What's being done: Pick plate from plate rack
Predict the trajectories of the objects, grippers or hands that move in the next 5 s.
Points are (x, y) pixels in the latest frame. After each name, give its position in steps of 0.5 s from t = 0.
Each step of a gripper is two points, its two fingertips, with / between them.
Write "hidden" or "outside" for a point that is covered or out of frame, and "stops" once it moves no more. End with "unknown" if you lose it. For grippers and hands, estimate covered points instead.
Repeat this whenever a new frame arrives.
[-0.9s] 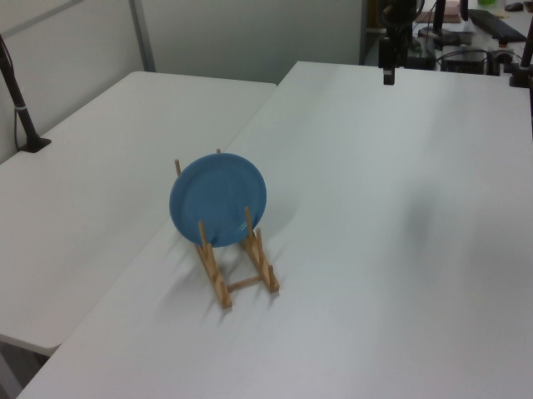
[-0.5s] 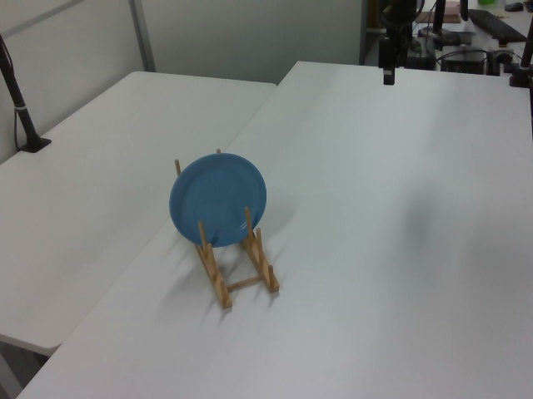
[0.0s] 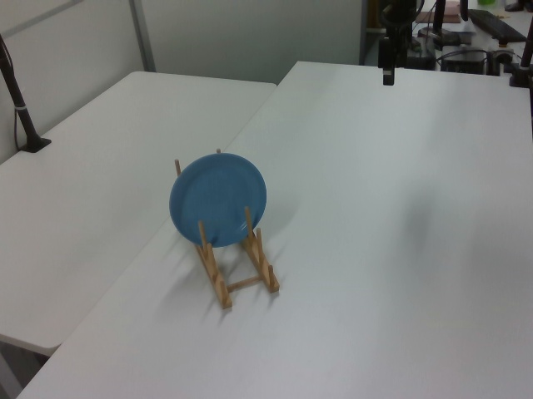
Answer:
blue plate: (218, 200) (218, 200) (218, 200) (218, 200) (218, 200) (218, 200) (217, 200) (217, 199) (217, 199) (216, 194) (212, 170)
gripper: (401, 68)/(389, 85) (366, 64)/(356, 80) (320, 88)/(305, 111) (291, 133)/(271, 160) (267, 143)/(246, 166) (258, 152)/(245, 167) (252, 160)/(248, 166) (250, 159)/(248, 161) (256, 151)/(243, 166) (250, 156)/(249, 157) (247, 144)/(246, 145)

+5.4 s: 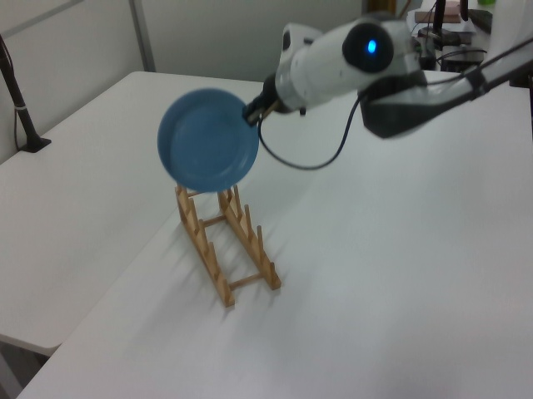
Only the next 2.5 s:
blue plate: (208, 140) (237, 124) (312, 141) (379, 171) (397, 194) (395, 212)
gripper: (249, 108)/(248, 109) (273, 90)/(272, 91) (314, 111)/(313, 112) (371, 142)/(372, 143) (375, 173)/(376, 174) (368, 180)/(375, 186)

